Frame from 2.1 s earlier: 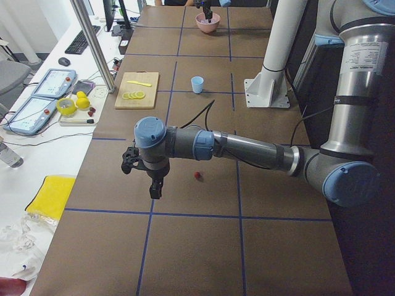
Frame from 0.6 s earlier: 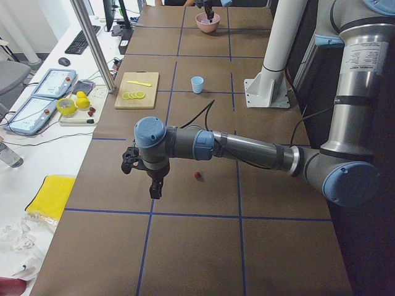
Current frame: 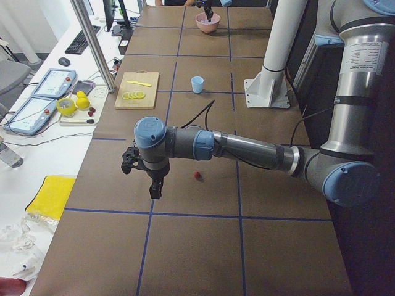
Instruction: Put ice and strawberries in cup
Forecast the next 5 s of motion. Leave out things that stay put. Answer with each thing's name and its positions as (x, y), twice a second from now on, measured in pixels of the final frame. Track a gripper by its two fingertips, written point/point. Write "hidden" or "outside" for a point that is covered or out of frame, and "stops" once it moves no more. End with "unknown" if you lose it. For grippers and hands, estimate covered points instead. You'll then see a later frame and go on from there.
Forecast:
clear ice cube: hidden hidden (206, 18) (196, 29) (196, 45) (196, 60) (196, 73) (197, 78) hidden hidden hidden
robot's right gripper: (205, 18)/(204, 17) (207, 14)/(205, 13) (200, 11)/(199, 10) (192, 27)/(191, 25) (191, 47)/(191, 46) (193, 65)/(193, 63) (196, 73)/(196, 71) (196, 75)/(196, 73) (196, 76)/(196, 74) (196, 78)/(196, 72) (194, 76)/(194, 68)

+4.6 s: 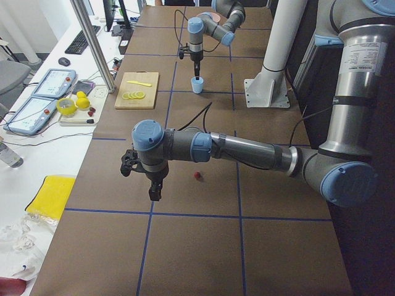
robot's left gripper: (159, 198)/(164, 176) (160, 190)/(164, 169) (172, 179)/(173, 159) (184, 179)/(184, 161) (191, 179)/(190, 163) (193, 183)/(193, 167) (196, 183)/(196, 168) (197, 183)/(196, 167) (196, 182)/(196, 169) (196, 179)/(196, 174) (198, 170)/(198, 165)
robot's right gripper: (196, 78)/(196, 71) (192, 75)/(192, 66) (187, 59)/(187, 52) (184, 41)/(184, 35) (183, 29)/(182, 23) (182, 23)/(180, 17) stops

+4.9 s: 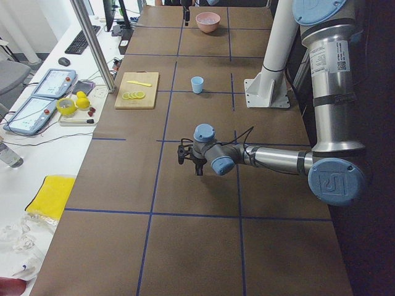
robot's left gripper: (198, 174)/(198, 169) (198, 150)/(198, 145) (192, 114)/(192, 110) (189, 93)/(188, 89) (195, 83)/(195, 80) (198, 79)/(198, 75) (198, 80)/(198, 77) (197, 82)/(197, 75) (191, 82)/(191, 72) (181, 94)/(183, 83) (169, 112)/(173, 101)
robot's right gripper: (182, 23)/(180, 16) (183, 23)/(181, 16) (184, 16)/(182, 9) (184, 6)/(182, 0) (184, 3)/outside (184, 3)/outside (184, 3)/outside (184, 3)/outside (184, 3)/outside (185, 0)/outside outside

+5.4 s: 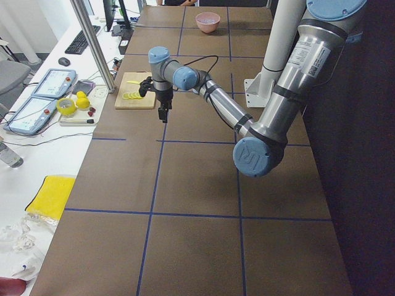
robot's left gripper: (164, 131)/(169, 118) (159, 167)/(166, 149) (168, 204)/(173, 183) (171, 214)/(176, 191) (175, 220)/(179, 197) (170, 221)/(175, 198) (167, 228)/(170, 205) (166, 229)/(168, 205) (166, 222)/(168, 199) stops

